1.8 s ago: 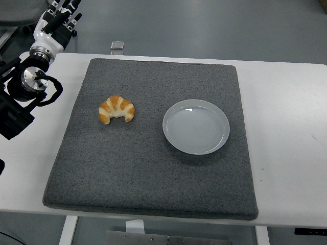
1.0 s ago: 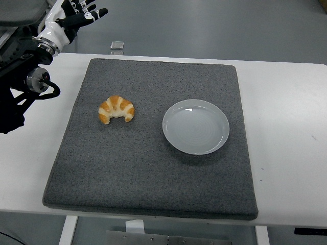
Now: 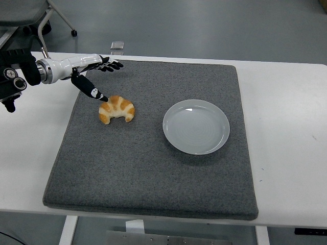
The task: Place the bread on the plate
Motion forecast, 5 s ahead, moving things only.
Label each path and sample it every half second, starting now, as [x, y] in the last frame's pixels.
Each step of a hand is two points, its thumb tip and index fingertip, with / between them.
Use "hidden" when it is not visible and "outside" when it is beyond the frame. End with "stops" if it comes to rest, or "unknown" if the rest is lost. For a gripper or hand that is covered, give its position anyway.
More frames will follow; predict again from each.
croissant: [117, 109] [117, 109] [117, 109] [117, 109] [117, 108] [117, 105] [116, 104] [117, 96] [120, 63] [118, 14] [149, 8]
black and white robot hand: [108, 100]/[123, 65] [108, 111]/[126, 79] [114, 116]/[130, 84] [119, 119]/[133, 89] [122, 118]/[135, 93] [124, 114]/[135, 99] [123, 112]/[132, 100] [124, 103]/[134, 92] [127, 71]/[138, 59] [126, 23]/[139, 8] [157, 20]/[173, 5]

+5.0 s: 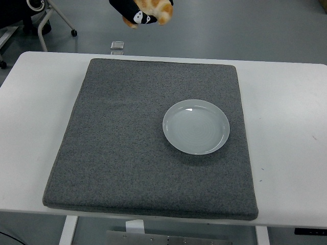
croissant: [149, 8] [202, 45] [200, 89] [201, 103] [198, 113] [194, 121] [192, 124] stops
black and white robot hand: [157, 20]/[173, 5] [209, 58]/[229, 46] [204, 99]/[223, 91] [205, 112]/[222, 105] [202, 122]/[218, 115] [197, 130]/[212, 123] [195, 133]/[210, 126] [194, 135]/[215, 122] [193, 138]/[223, 116] [209, 118]/[238, 85] [208, 59]/[215, 26]

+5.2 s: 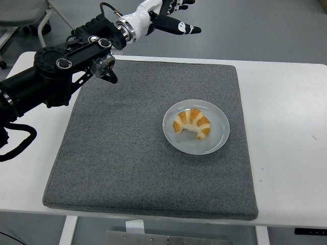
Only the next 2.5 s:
black and white robot hand: [201, 30]/[195, 0] outside outside outside [49, 3]/[37, 0] [53, 9]/[43, 0]

